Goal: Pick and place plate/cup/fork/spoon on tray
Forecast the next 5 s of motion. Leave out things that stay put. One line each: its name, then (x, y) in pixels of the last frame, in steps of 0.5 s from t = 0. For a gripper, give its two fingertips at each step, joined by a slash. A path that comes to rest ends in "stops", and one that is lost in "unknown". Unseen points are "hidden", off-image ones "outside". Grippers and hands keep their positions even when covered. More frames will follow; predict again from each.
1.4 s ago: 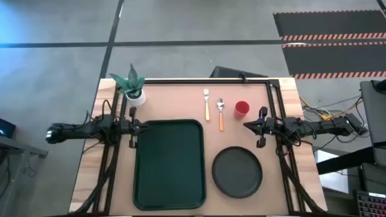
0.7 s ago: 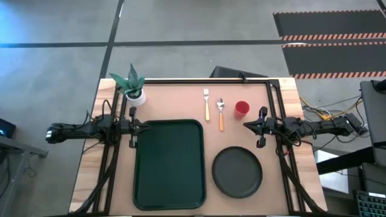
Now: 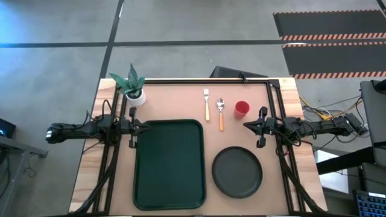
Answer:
robot's left gripper: (152, 128)/(152, 128) (152, 128)/(152, 128) (152, 127)/(152, 127) (152, 128)/(152, 128) (152, 128)/(152, 128) (149, 125)/(149, 125) (144, 115)/(144, 115) (147, 106)/(148, 111) (146, 120)/(149, 125) (135, 135)/(140, 139) (137, 140)/(142, 143)
robot's right gripper: (242, 125)/(242, 125) (242, 125)/(242, 125) (244, 122)/(244, 122) (257, 105)/(257, 105) (250, 100)/(250, 100) (229, 102)/(229, 102) (218, 103)/(218, 103) (226, 100)/(226, 100) (239, 98)/(239, 98) (251, 97)/(251, 97) (252, 99)/(252, 99)

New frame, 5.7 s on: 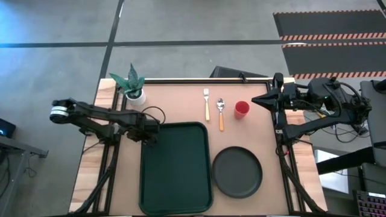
dark green tray: (176, 168) (176, 167) (176, 169) (177, 169) (179, 168) (171, 169) (162, 169) stops
robot's left gripper: (140, 141)/(146, 144) (143, 143)/(149, 146) (143, 144)/(148, 147) (147, 146)/(152, 148) (150, 145)/(152, 146) (146, 138)/(147, 139) stops
robot's right gripper: (252, 100)/(252, 100) (252, 100)/(252, 100) (251, 100)/(251, 100) (251, 101)/(251, 101) (251, 101)/(251, 101) (251, 103)/(251, 103) (235, 117)/(235, 117) (208, 132)/(208, 131) (195, 131)/(195, 127) (191, 137)/(191, 132) (190, 135)/(190, 134)

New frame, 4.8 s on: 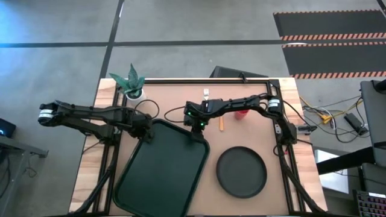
robot's left gripper: (145, 137)/(145, 137) (145, 136)/(146, 137) (148, 133)/(150, 133) (149, 128)/(150, 128) (160, 125)/(161, 127) (167, 123)/(168, 124) (168, 121)/(169, 123) (167, 120)/(168, 122) (166, 122)/(167, 123) (166, 125)/(167, 126) (161, 123)/(164, 128)
robot's right gripper: (190, 136)/(190, 133) (192, 133)/(192, 132) (196, 129)/(196, 128) (197, 140)/(197, 139) (203, 152)/(204, 151) (207, 155)/(208, 154) (206, 160)/(206, 159) (204, 161)/(207, 156) (207, 146)/(210, 142) (207, 141)/(211, 136) (211, 140)/(214, 136)

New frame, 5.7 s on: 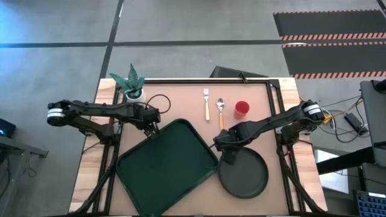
dark green tray: (166, 168) (166, 168) (166, 168) (166, 168) (166, 168) (166, 168) (166, 163) (165, 159) stops
black round plate: (243, 172) (243, 172) (243, 172) (243, 172) (243, 172) (243, 172) (236, 174) (220, 174) (201, 169) (186, 166) (175, 164)
robot's left gripper: (148, 125)/(152, 129) (149, 124)/(154, 129) (151, 124)/(155, 128) (152, 124)/(157, 128) (152, 124)/(157, 128) (152, 124)/(157, 128) (152, 124)/(157, 128) (152, 124)/(157, 128) (152, 120)/(156, 124) (143, 112)/(147, 115) (140, 113)/(145, 116)
robot's right gripper: (230, 152)/(233, 147) (229, 153)/(230, 148) (233, 154)/(233, 149) (231, 150)/(230, 146) (232, 151)/(231, 145) (229, 154)/(228, 149) (230, 153)/(230, 153) (221, 148)/(221, 148) (203, 144)/(203, 144) (175, 136)/(175, 136) (163, 138)/(163, 138)

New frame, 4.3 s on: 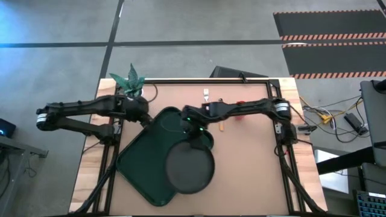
dark green tray: (165, 156) (165, 156) (165, 156) (165, 156) (165, 156) (165, 156) (165, 156) (165, 156) (170, 159) (174, 162) (176, 164)
black round plate: (190, 166) (179, 164) (169, 163) (167, 163) (167, 163) (167, 163) (167, 163) (167, 163) (173, 166) (178, 169) (179, 171)
robot's right gripper: (185, 139)/(185, 139) (162, 135)/(162, 135) (165, 138)/(165, 137) (165, 136)/(165, 132) (182, 111)/(183, 107) (185, 113)/(186, 110) (187, 116)/(189, 111) (185, 118)/(186, 113) (186, 118)/(187, 118) (188, 115)/(188, 115) (191, 124)/(191, 123)

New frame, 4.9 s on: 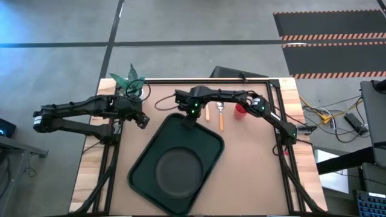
dark green tray: (176, 164) (177, 162) (178, 159) (181, 160) (187, 166) (189, 171) (185, 179) (187, 179) (188, 173) (187, 169) (189, 167)
black round plate: (179, 172) (177, 170) (176, 168) (175, 170) (174, 178) (170, 184) (163, 188) (166, 186) (168, 180) (167, 175) (168, 174)
robot's left gripper: (141, 112)/(146, 115) (141, 112)/(146, 115) (138, 115)/(143, 119) (137, 118)/(142, 122) (136, 118)/(141, 122) (139, 118)/(143, 122) stops
robot's right gripper: (191, 122)/(191, 121) (193, 120)/(193, 120) (196, 117)/(196, 117) (203, 120)/(204, 119) (216, 129)/(217, 128) (225, 146)/(226, 146) (226, 166)/(227, 166) (231, 166)/(232, 166) (232, 161)/(233, 161) (231, 157)/(232, 157) (232, 154)/(232, 154)

